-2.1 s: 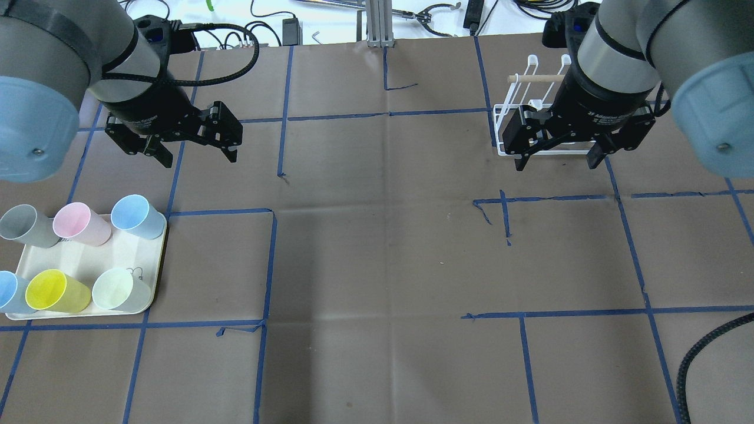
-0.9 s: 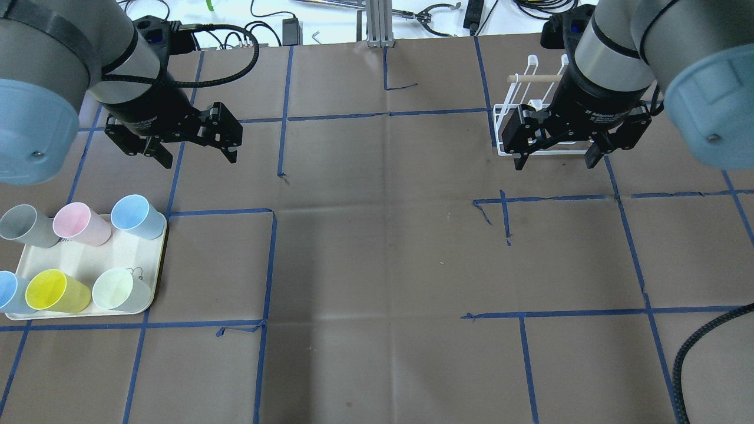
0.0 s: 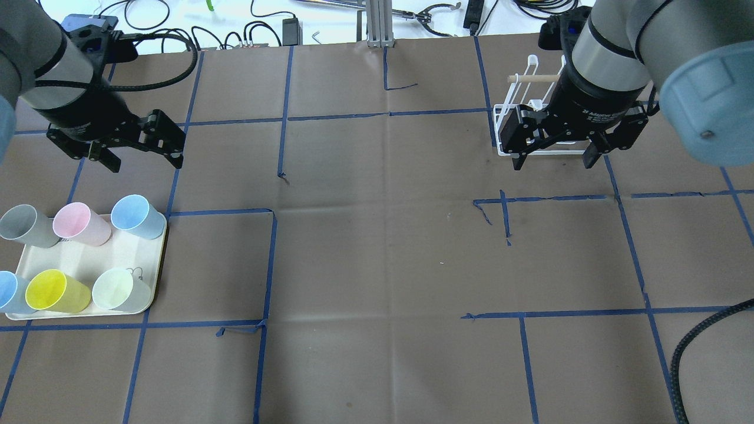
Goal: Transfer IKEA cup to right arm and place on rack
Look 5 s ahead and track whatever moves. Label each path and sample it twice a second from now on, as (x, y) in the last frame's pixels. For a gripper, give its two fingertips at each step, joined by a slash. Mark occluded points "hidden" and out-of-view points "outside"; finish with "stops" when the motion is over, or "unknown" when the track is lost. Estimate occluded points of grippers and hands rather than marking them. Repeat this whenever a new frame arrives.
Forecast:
light blue cup: (139, 218) (139, 218) (139, 218) (139, 218) (139, 218) (139, 218) (136, 219) (120, 199) (100, 170) (125, 121) (181, 72)
robot's left gripper: (119, 168)/(177, 164) (83, 183)/(136, 181) (99, 202)/(147, 202) (107, 213)/(151, 212) (121, 212)/(162, 211) (125, 215)/(165, 214) (137, 214)/(154, 214) (137, 206)/(138, 206) (116, 172)/(117, 172) (127, 113)/(128, 113) (186, 57)/(187, 57)
robot's right gripper: (517, 165)/(582, 164) (514, 155)/(578, 154) (473, 120)/(530, 125) (420, 110)/(467, 119) (406, 79)/(447, 101) (414, 79)/(439, 120) (417, 112)/(433, 152) (415, 117)/(429, 158) (417, 114)/(428, 156) stops

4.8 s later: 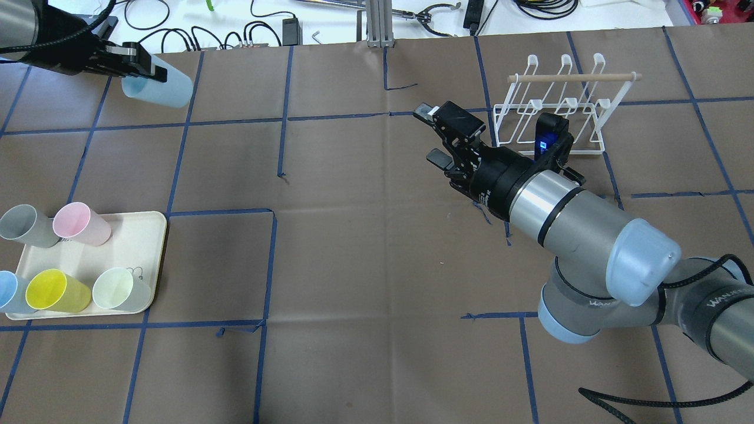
light blue cup: (158, 84) (217, 54) (276, 79) (312, 115) (332, 143) stops
robot's left gripper: (165, 75)/(166, 75) (218, 47)/(219, 47) (280, 87)/(281, 88) (319, 132)/(320, 133) (335, 158)/(336, 159) (338, 160)/(338, 160) stops
robot's right gripper: (418, 109)/(430, 151) (420, 107)/(431, 149) (419, 109)/(429, 152) (420, 109)/(420, 160) (408, 120)/(409, 170) (391, 130)/(394, 180) (371, 121)/(376, 173) (347, 119)/(353, 170) (343, 117)/(349, 168) (342, 116)/(348, 165) (339, 122)/(344, 160)

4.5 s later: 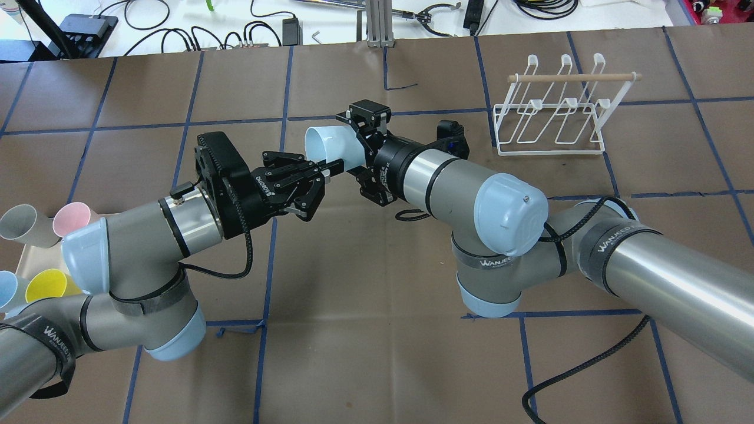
light blue cup: (337, 147) (336, 147) (335, 147) (335, 147) (364, 130) (406, 104) (459, 70) (511, 36) (539, 28) (541, 37) (533, 56)
robot's left gripper: (342, 162)/(343, 163) (342, 161)/(343, 162) (337, 154)/(343, 160) (305, 138)/(337, 166) (247, 118)/(282, 140) (191, 89)/(233, 93) (179, 81)/(230, 75) (169, 147)/(227, 133) (169, 181)/(227, 165) (155, 183)/(215, 172) (117, 221)/(175, 217)
robot's right gripper: (342, 116)/(348, 165) (339, 122)/(344, 160) (338, 122)/(343, 159) (338, 122)/(343, 159) (353, 114)/(357, 151) (411, 64)/(419, 99) (467, 19)/(487, 44) (510, 0)/(541, 9) outside/(565, 1) (536, 10)/(569, 9) (525, 31)/(556, 30)

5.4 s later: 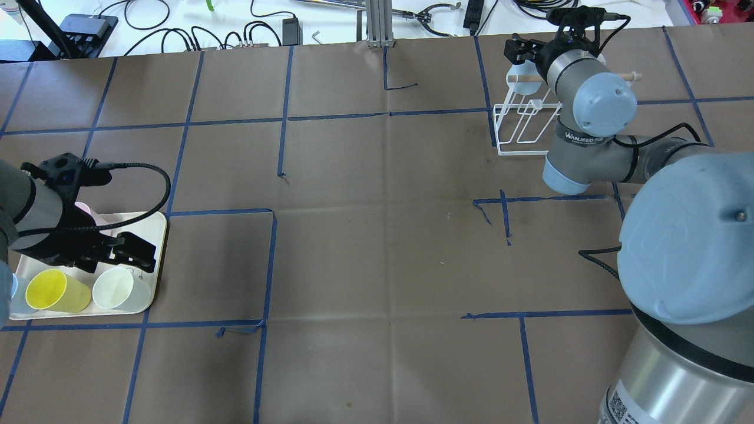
off-white cup: (121, 290) (121, 290) (121, 290) (121, 290) (116, 283) (107, 274) (99, 264) (62, 207) (72, 91) (159, 15) (241, 50)
robot's left gripper: (97, 266)/(151, 266) (84, 277)/(134, 279) (90, 273)/(137, 275) (104, 280)/(149, 281) (112, 289)/(150, 289) (129, 291)/(137, 290) (118, 272)/(119, 272) (69, 206)/(71, 206) (71, 87)/(72, 87) (162, 15)/(163, 16) (271, 47)/(272, 47)
robot's right gripper: (518, 37)/(557, 36) (517, 31)/(561, 31) (511, 13)/(558, 12) (474, 15)/(523, 21) (440, 54)/(478, 83) (405, 80)/(429, 121) (412, 78)/(423, 123) (419, 85)/(426, 129) (419, 84)/(427, 128) (418, 85)/(427, 129) (417, 92)/(424, 137)

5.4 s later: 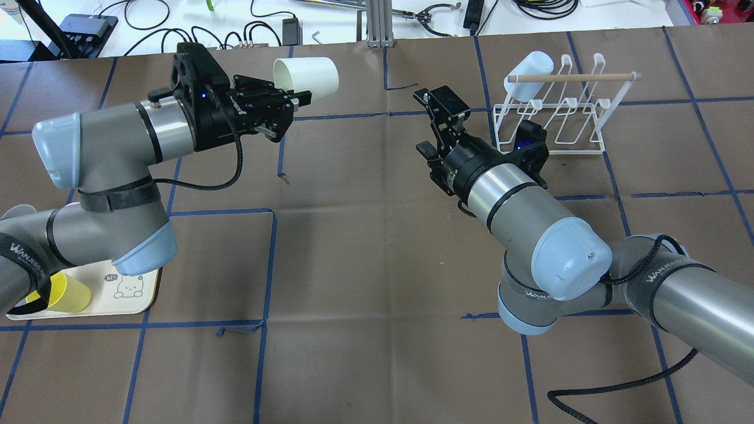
off-white cup: (306, 78) (326, 110) (333, 113) (341, 114) stops
robot's left gripper: (309, 94)/(310, 95) (327, 127)/(327, 128) (335, 129)/(336, 130) (341, 131)/(342, 132) (341, 131)/(342, 132) (341, 131)/(342, 132) (342, 131)/(342, 132) (341, 131)/(342, 132) (341, 131)/(342, 132) (336, 123)/(345, 135) (305, 107)/(332, 138)
robot's right gripper: (420, 94)/(421, 142) (411, 102)/(413, 151) (393, 102)/(397, 152) (374, 92)/(378, 143) (361, 88)/(366, 138) (353, 88)/(357, 139) (349, 88)/(353, 138) (346, 87)/(350, 136) (343, 93)/(347, 129) stops

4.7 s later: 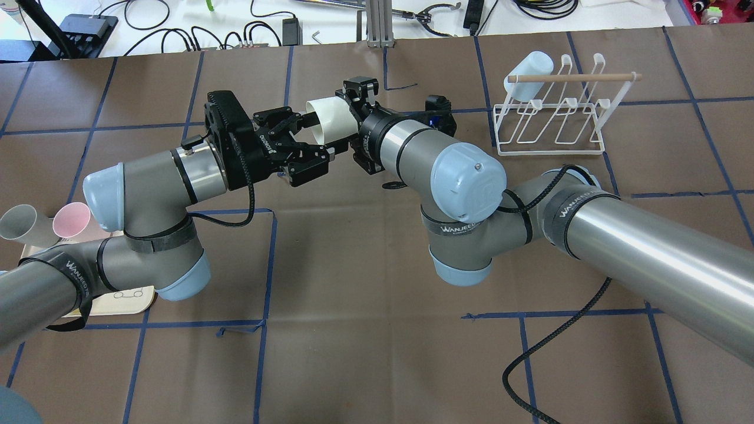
off-white cup: (337, 118) (342, 115) (395, 91) (453, 65) (523, 35) (580, 13) (599, 18) (601, 35) (594, 56) (587, 77) (587, 76)
robot's left gripper: (330, 118)/(346, 138) (284, 101)/(312, 130) (218, 78)/(249, 100) (193, 49)/(232, 56) (191, 46)/(237, 44) (169, 120)/(221, 112) (144, 168)/(203, 159) (152, 166)/(212, 157) (161, 160)/(221, 154) (162, 154)/(222, 148) (162, 152)/(222, 146)
robot's right gripper: (342, 94)/(346, 130) (343, 92)/(347, 128) (384, 67)/(391, 102) (455, 37)/(474, 62) outside/(550, 9) outside outside (587, 20)/(619, 16) (580, 36)/(621, 31) (584, 32)/(628, 28) (591, 15)/(637, 13)

